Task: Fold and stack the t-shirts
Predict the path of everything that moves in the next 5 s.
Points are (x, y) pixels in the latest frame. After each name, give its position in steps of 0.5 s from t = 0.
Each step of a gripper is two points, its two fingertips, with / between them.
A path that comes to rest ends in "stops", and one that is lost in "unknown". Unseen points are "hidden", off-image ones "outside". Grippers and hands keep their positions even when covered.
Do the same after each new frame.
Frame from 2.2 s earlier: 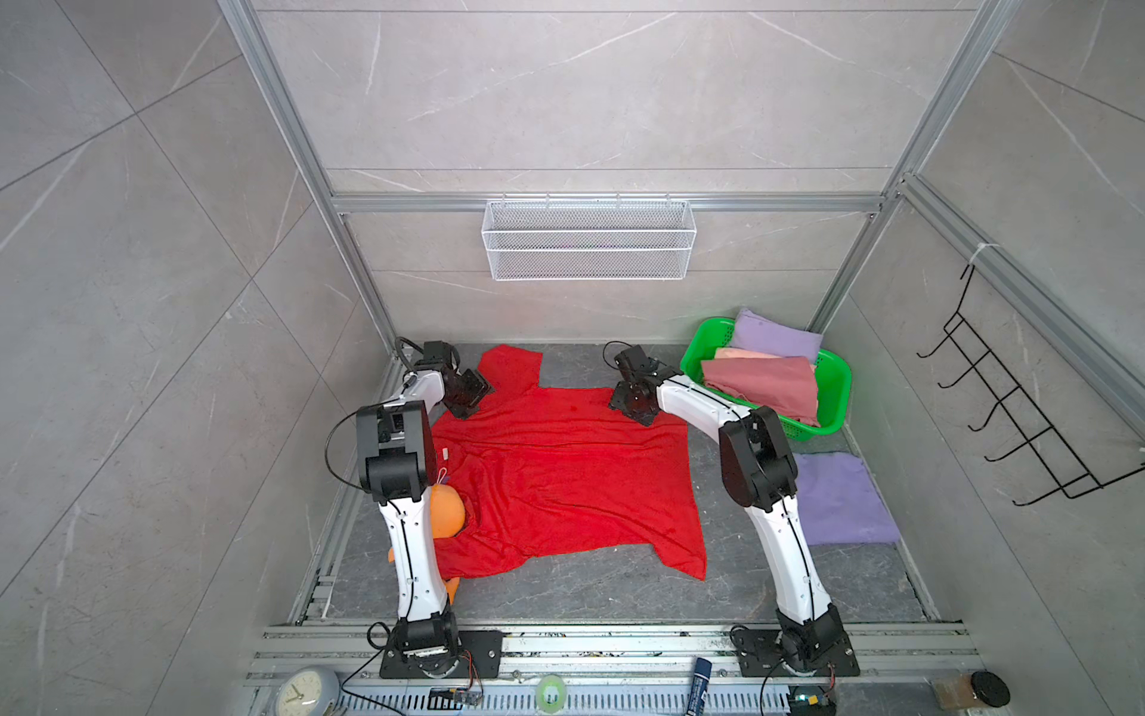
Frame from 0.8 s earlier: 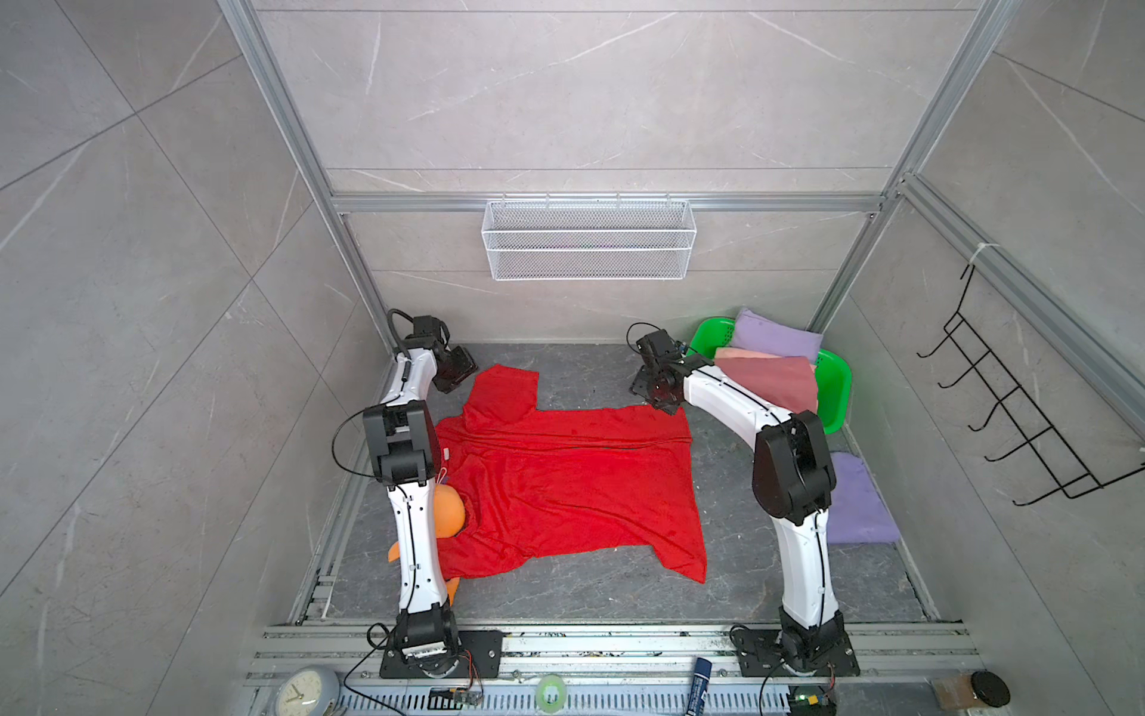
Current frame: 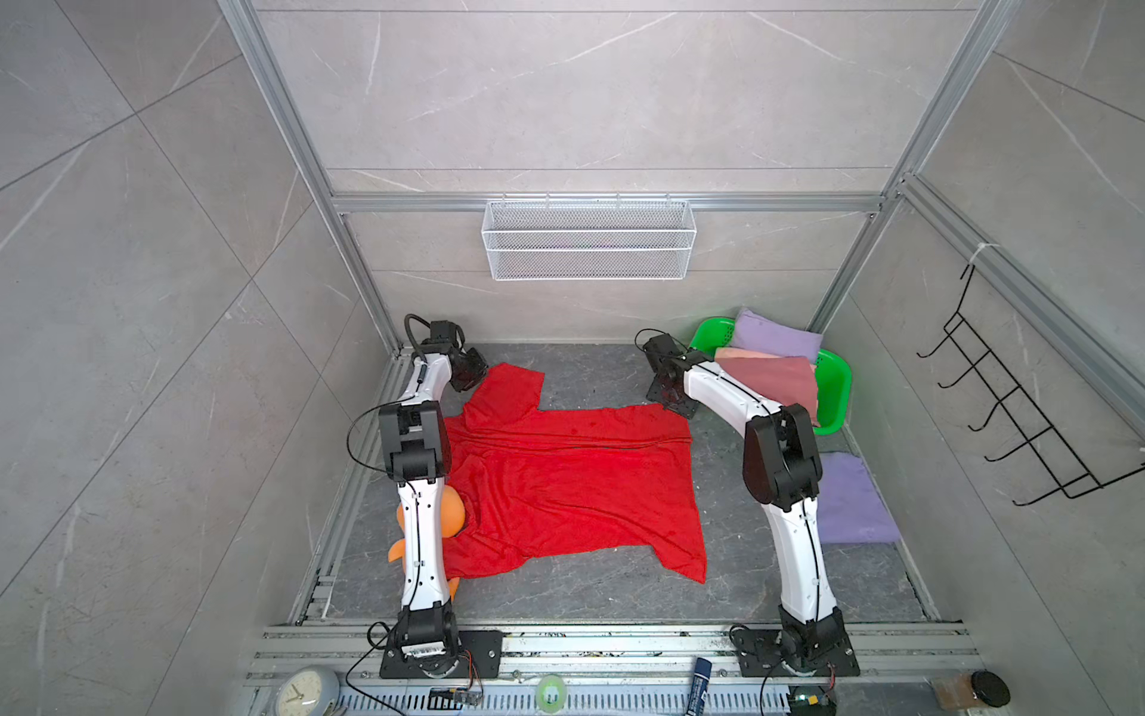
robot's left gripper: (484, 376)/(488, 373) (489, 377)/(489, 377) (489, 378)/(489, 377) (488, 374)/(488, 374) (479, 336)/(479, 335) (469, 351)/(470, 351) (447, 415)/(450, 414) (444, 406)/(461, 399) (477, 441)/(490, 434) (488, 433)/(500, 426) (499, 435)/(499, 435)
robot's right gripper: (662, 396)/(687, 408) (669, 400)/(693, 413) (666, 394)/(678, 400) (674, 398)/(675, 398) (677, 388)/(678, 389) (686, 382)/(687, 383) (705, 419)/(713, 423) (689, 406)/(711, 418) (648, 438)/(670, 448) (640, 437)/(661, 446) (637, 434)/(658, 443)

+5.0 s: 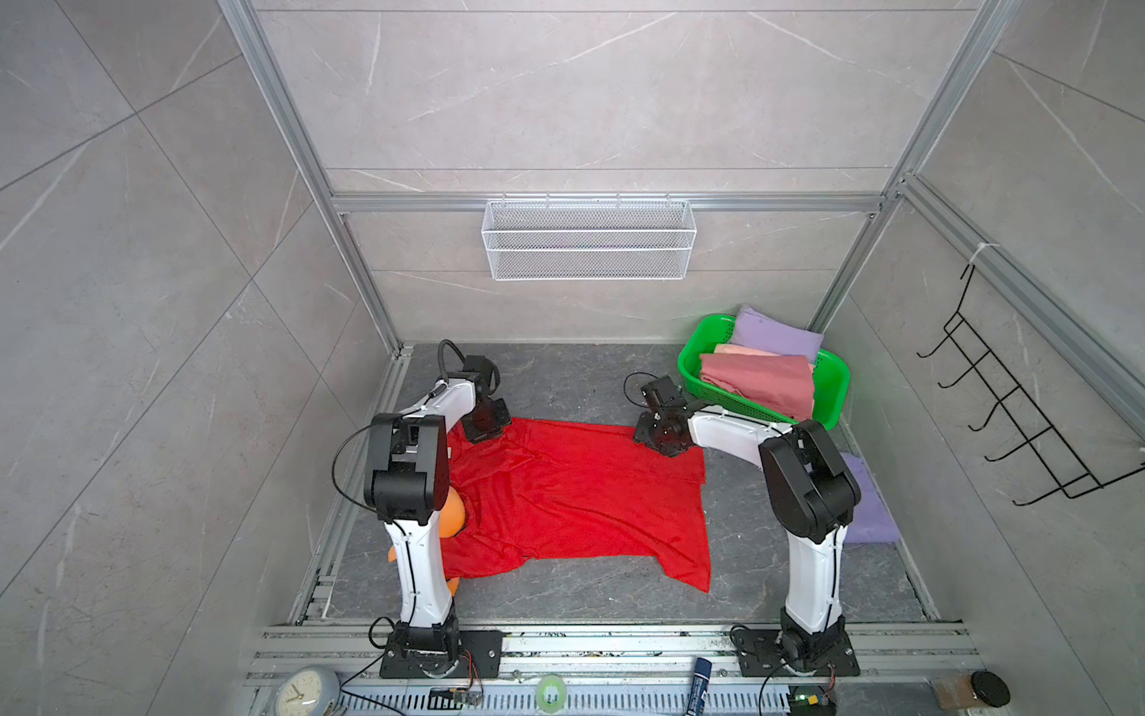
red t-shirt: (565, 494) (565, 494) (565, 494) (565, 494) (565, 494) (565, 494) (565, 494) (567, 489) (566, 469) (566, 449) (567, 440)
robot's left gripper: (499, 435)/(499, 435) (493, 428)/(493, 427) (487, 444)/(487, 444) (505, 466)/(505, 466) (501, 451)/(524, 440) (477, 448)/(496, 432) (477, 453)/(494, 435) (482, 446)/(496, 427) (494, 423)/(505, 403) (503, 395)/(513, 376) (504, 387)/(514, 369)
robot's right gripper: (637, 434)/(658, 443) (635, 433)/(656, 442) (634, 428)/(654, 437) (633, 427)/(653, 436) (638, 431)/(657, 442) (642, 443)/(663, 454) (636, 446)/(656, 459) (634, 436)/(654, 450) (640, 416)/(658, 430) (641, 401)/(658, 416) (638, 394)/(655, 409)

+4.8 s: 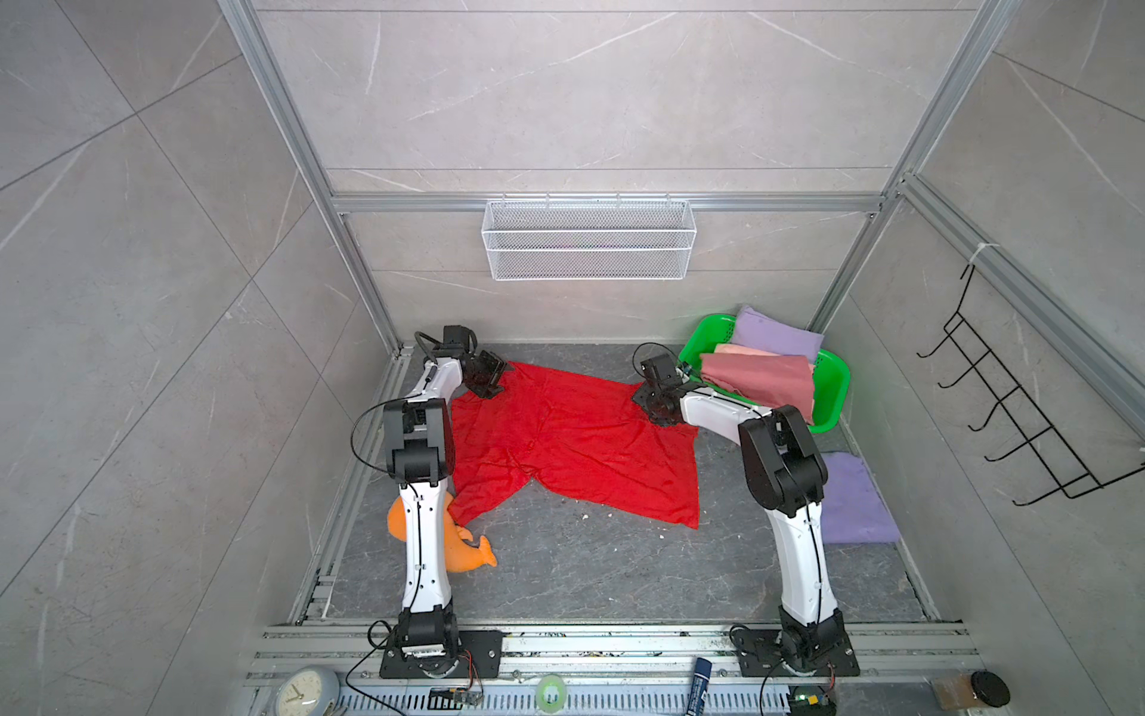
red t-shirt: (567, 440) (567, 439) (566, 439) (565, 439) (565, 436) (562, 428) (557, 421) stops
orange plush fish: (435, 532) (435, 532) (435, 532) (435, 532) (435, 532) (435, 532) (435, 532) (435, 532) (435, 532) (421, 534) (403, 532)
robot's left gripper: (505, 388)/(514, 370) (502, 385)/(512, 368) (492, 394)/(505, 377) (469, 426)/(488, 409) (474, 451)/(493, 434) (479, 446)/(495, 428) (469, 459)/(482, 439) (456, 456)/(474, 437) (459, 518)/(481, 495) (455, 537)/(475, 511) (427, 512)/(450, 487)
robot's right gripper: (639, 396)/(656, 411) (638, 393)/(655, 408) (648, 410)/(669, 422) (657, 428)/(678, 441) (644, 440)/(665, 454) (630, 409)/(650, 422) (613, 384)/(633, 393) (638, 412)/(663, 417) (664, 441)/(690, 451) stops

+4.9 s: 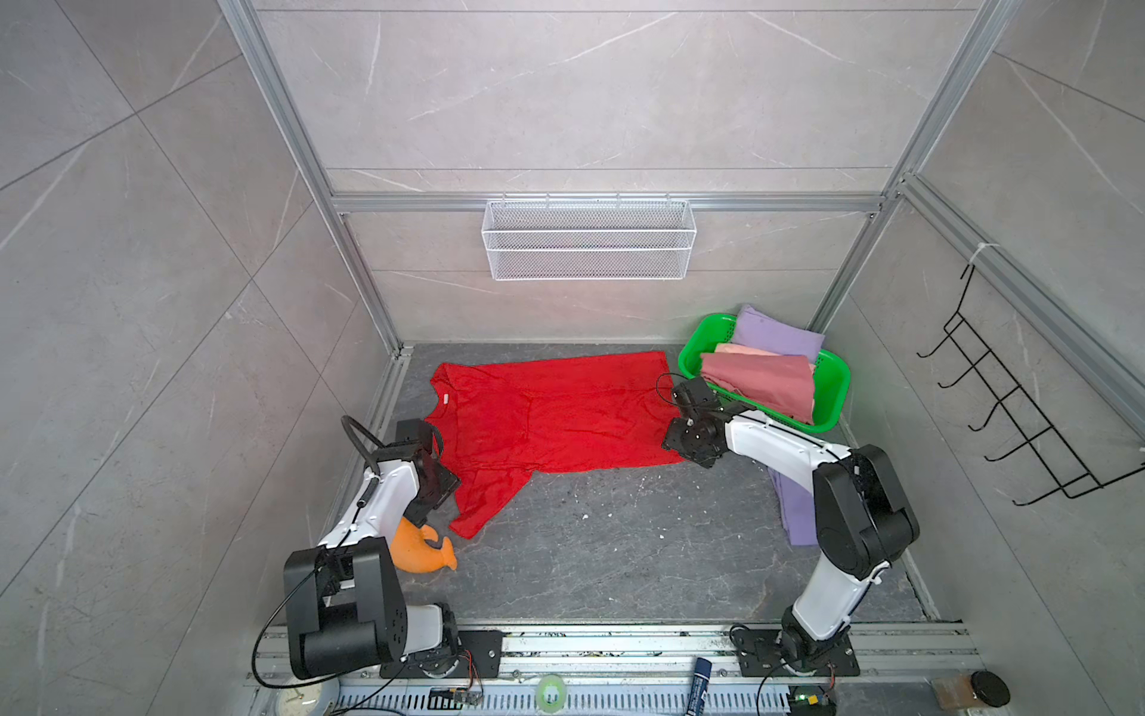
robot's left gripper: (424, 516)/(447, 491) (446, 537)/(468, 511) (467, 521)/(469, 517) (461, 500)/(462, 499) (438, 499)/(439, 498) (441, 405)/(442, 404) (450, 359)/(451, 359) (442, 351)/(464, 342) (445, 386)/(467, 372) (468, 434)/(485, 415) (471, 413)/(487, 394)
robot's right gripper: (668, 442)/(694, 454) (680, 440)/(706, 454) (682, 446)/(706, 463) (678, 453)/(692, 464) (687, 467)/(688, 468) (670, 410)/(671, 411) (669, 394)/(670, 395) (660, 371)/(675, 388) (645, 371)/(662, 387) (614, 387)/(632, 398) (618, 427)/(638, 436)

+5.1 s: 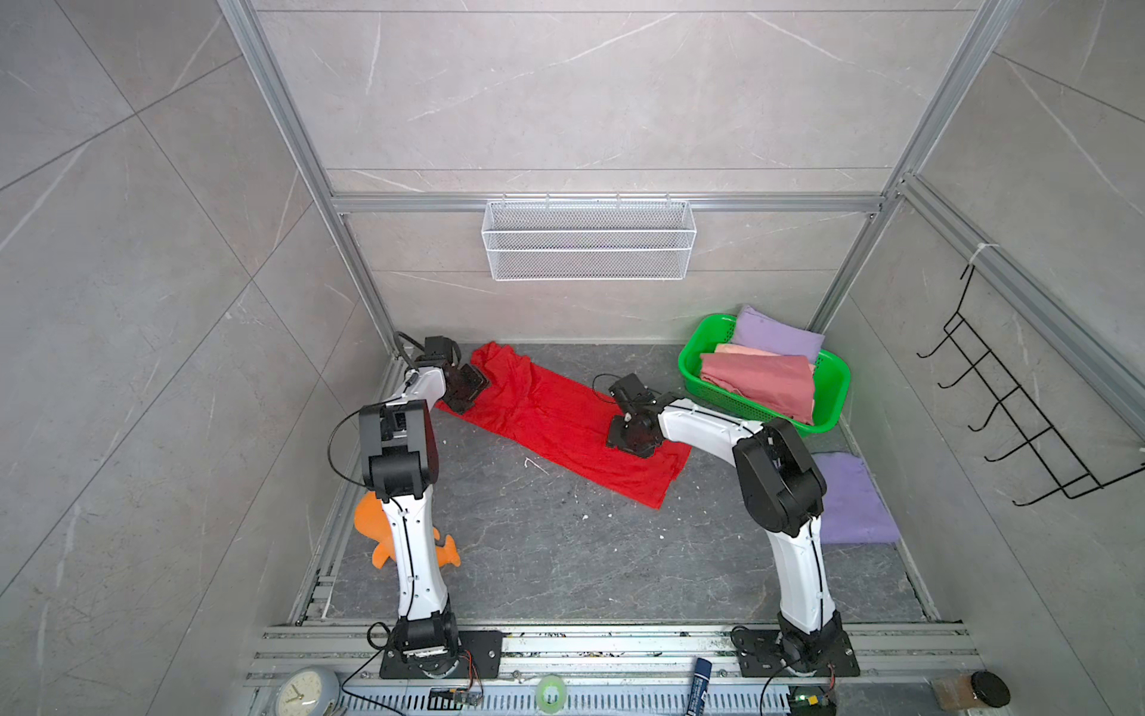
red t-shirt: (564, 422) (564, 456) (565, 459) (573, 458) (579, 454) (578, 453) (578, 453) (578, 453) (578, 452) (578, 443) (578, 418)
robot's left gripper: (476, 402)/(491, 385) (505, 376)/(524, 364) (518, 384)/(539, 372) (559, 380)/(578, 369) (574, 381)/(593, 372) (543, 398)/(566, 387) (508, 538)/(532, 521) (519, 568)/(539, 551) (532, 562)/(539, 555) (535, 551)/(536, 550) (550, 444)/(550, 443)
robot's right gripper: (608, 443)/(629, 449) (565, 493)/(588, 490) (568, 484)/(591, 481) (560, 510)/(583, 507) (568, 522)/(593, 515) (608, 504)/(634, 506) (630, 553)/(656, 562) (625, 557)/(650, 567) (615, 549)/(629, 554) (625, 550)/(627, 550) (603, 451)/(604, 451)

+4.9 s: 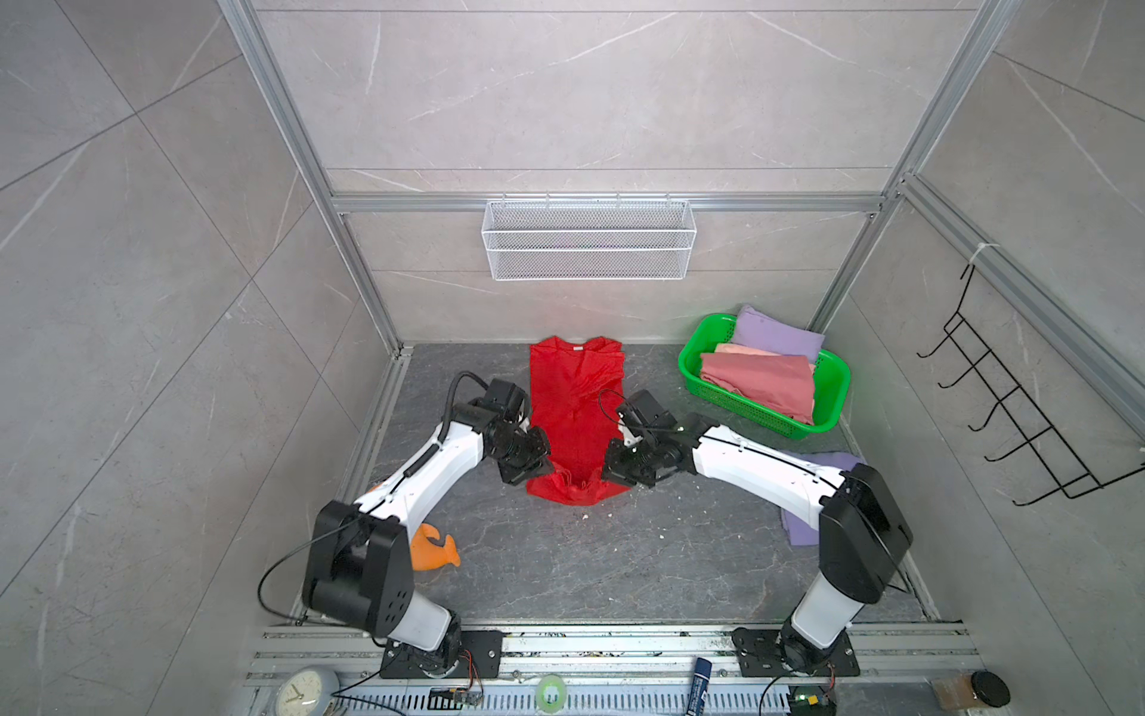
red t-shirt: (578, 421) (578, 409) (578, 408) (578, 408) (578, 408) (580, 416) (588, 441) (596, 443) (594, 434) stops
robot's left gripper: (551, 469)/(552, 469) (545, 413)/(545, 412) (514, 402)/(526, 387) (510, 473)/(527, 451) (526, 488)/(537, 469) (537, 470)/(538, 469) (551, 519)/(552, 518) (563, 438)/(564, 438) (553, 396)/(553, 395) (529, 391)/(544, 374) (580, 398)/(600, 386)
robot's right gripper: (603, 476)/(604, 477) (607, 427)/(608, 428) (614, 403)/(631, 417) (618, 470)/(637, 486) (609, 463)/(623, 480) (619, 468)/(620, 469) (643, 527)/(645, 528) (637, 453)/(639, 454) (625, 402)/(628, 404) (629, 379)/(647, 392) (637, 410)/(658, 424)

